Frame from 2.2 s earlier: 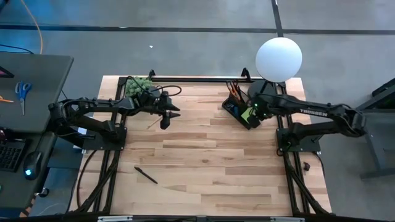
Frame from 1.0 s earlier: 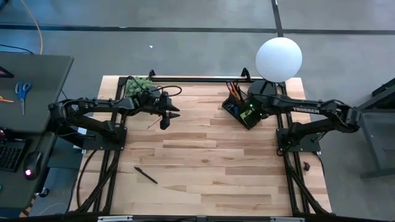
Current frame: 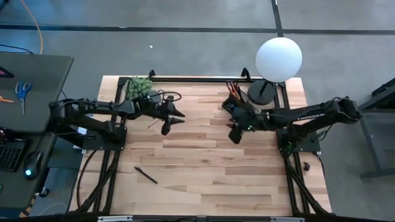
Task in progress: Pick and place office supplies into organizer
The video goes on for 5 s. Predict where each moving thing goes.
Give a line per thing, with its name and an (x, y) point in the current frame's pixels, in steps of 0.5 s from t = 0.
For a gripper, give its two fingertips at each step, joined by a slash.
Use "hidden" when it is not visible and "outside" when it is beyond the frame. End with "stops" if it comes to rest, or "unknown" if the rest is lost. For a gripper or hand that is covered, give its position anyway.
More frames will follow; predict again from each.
light wooden pencil: (160, 118) (160, 118) (160, 118) (160, 118) (160, 118) (168, 121) (177, 125) (185, 128) (191, 139) (206, 168) (206, 168)
robot's left gripper: (184, 116)/(184, 121) (171, 113)/(172, 117) (160, 118)/(163, 122) (147, 122)/(150, 125) (146, 124)/(149, 127) (149, 127)/(149, 127) (160, 131)/(160, 131) (175, 132)/(175, 132) (178, 135)/(178, 135) (179, 151)/(179, 151) (182, 163)/(182, 163)
robot's right gripper: (226, 124)/(229, 120) (214, 127)/(215, 122) (203, 130)/(203, 125) (201, 131)/(201, 126) (200, 133)/(200, 128) (201, 136)/(201, 131) (200, 132)/(200, 126) (192, 135)/(191, 131) (192, 138)/(190, 133) (209, 167)/(207, 162) (209, 165)/(208, 160)

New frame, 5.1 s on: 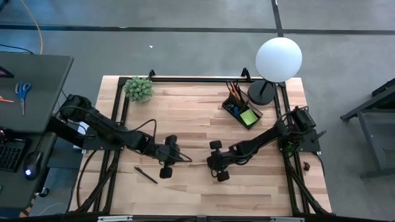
light wooden pencil: (206, 168) (206, 168) (209, 160) (208, 153) (208, 146) (205, 144) (199, 148) (190, 148) (168, 152) (163, 153) (163, 153)
robot's left gripper: (183, 161)/(183, 161) (190, 165)/(190, 165) (190, 165)/(190, 165) (184, 161)/(184, 161) (185, 159)/(185, 159) (190, 146)/(190, 147) (201, 141)/(200, 150) (192, 142)/(191, 149) (164, 148)/(164, 149) (159, 151)/(159, 151) (158, 148)/(158, 149)
robot's right gripper: (209, 163)/(208, 159) (209, 161)/(209, 160) (213, 161)/(212, 160) (211, 160)/(211, 159) (209, 149)/(209, 149) (211, 145)/(211, 145) (206, 143)/(206, 143) (203, 145)/(203, 145) (174, 151)/(174, 151) (162, 156)/(161, 150) (164, 156)/(163, 152)

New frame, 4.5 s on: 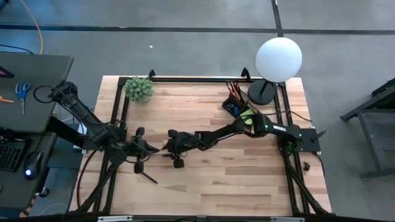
light wooden pencil: (163, 153) (163, 153) (171, 150) (179, 147) (181, 146) (181, 147) (181, 147) (181, 147) (181, 147) (188, 142) (203, 131)
robot's left gripper: (159, 151)/(159, 151) (158, 148)/(158, 149) (158, 149)/(158, 149) (158, 150)/(158, 150) (158, 150)/(158, 150) (160, 150)/(160, 150) (160, 148)/(160, 149) (160, 147)/(161, 148) (160, 148)/(161, 148) (160, 148)/(160, 149) (165, 138)/(165, 139)
robot's right gripper: (162, 156)/(161, 150) (164, 156)/(163, 152) (165, 154)/(164, 153) (167, 151)/(167, 151) (186, 143)/(186, 143) (210, 130)/(210, 130) (194, 144)/(194, 140) (189, 149)/(190, 144) (189, 148)/(189, 147) (193, 142)/(193, 142) (214, 130)/(214, 130)

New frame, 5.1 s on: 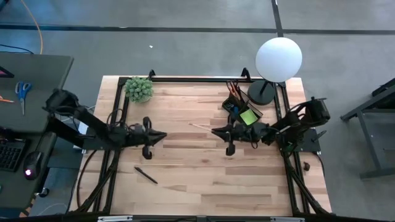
light wooden pencil: (206, 129) (200, 133) (200, 134) (200, 134) (199, 134) (200, 135) (200, 137) (200, 138) (199, 141) (200, 141) (204, 135)
robot's left gripper: (167, 135)/(167, 136) (192, 136)/(192, 142) (197, 132)/(197, 140) (197, 132)/(197, 133) (198, 132)/(198, 132) (198, 132)/(198, 133) (202, 135)/(202, 135) (200, 138)/(200, 138) (199, 142)/(199, 142) (200, 143)/(200, 143) (200, 138)/(200, 141)
robot's right gripper: (212, 131)/(212, 131) (207, 136)/(207, 136) (207, 137)/(207, 136) (206, 137)/(206, 136) (206, 137)/(206, 136) (206, 142)/(206, 137) (205, 141)/(205, 135) (199, 143)/(199, 137) (200, 144)/(200, 139) (198, 143)/(198, 139) (198, 136)/(198, 136)

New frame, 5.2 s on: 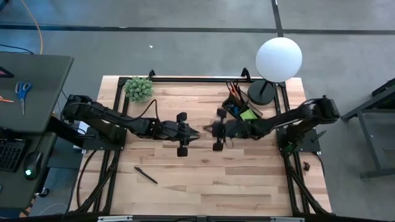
light wooden pencil: (206, 131) (223, 104) (234, 90) stops
robot's left gripper: (199, 134)/(199, 139) (189, 132)/(189, 138) (188, 141)/(188, 147) (186, 143)/(186, 148) (185, 143)/(185, 148) (183, 146)/(182, 151) (173, 160)/(171, 164) (157, 180)/(154, 184) (152, 175)/(149, 180) (142, 169)/(140, 174) (142, 169)/(140, 173)
robot's right gripper: (202, 128)/(202, 128) (220, 101)/(220, 101) (237, 87)/(237, 87) (240, 88)/(241, 87) (239, 91)/(242, 89) (234, 98)/(236, 95) (225, 122)/(226, 118) (221, 129)/(221, 125) stops

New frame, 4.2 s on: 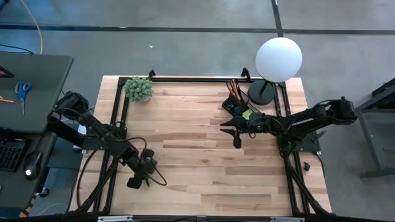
black pen: (146, 175) (146, 173) (146, 171) (147, 170) (162, 161) (165, 159) (165, 159) (165, 158) (170, 158) (176, 156) (179, 151)
robot's left gripper: (150, 174)/(148, 179) (142, 169)/(140, 174) (144, 167)/(142, 172) (145, 169)/(145, 169) (164, 162)/(164, 163) (160, 157)/(160, 157) (153, 147)/(152, 154) (156, 147)/(153, 154) (158, 152)/(158, 153) (165, 153)/(165, 153) (169, 152)/(169, 152)
robot's right gripper: (219, 129)/(219, 125) (219, 129)/(219, 125) (219, 128)/(220, 124) (219, 128)/(220, 124) (217, 133)/(217, 129) (196, 145)/(196, 141) (184, 154)/(183, 150) (183, 155)/(182, 151) (183, 156)/(182, 152) (183, 158)/(182, 154) (181, 155)/(181, 147)

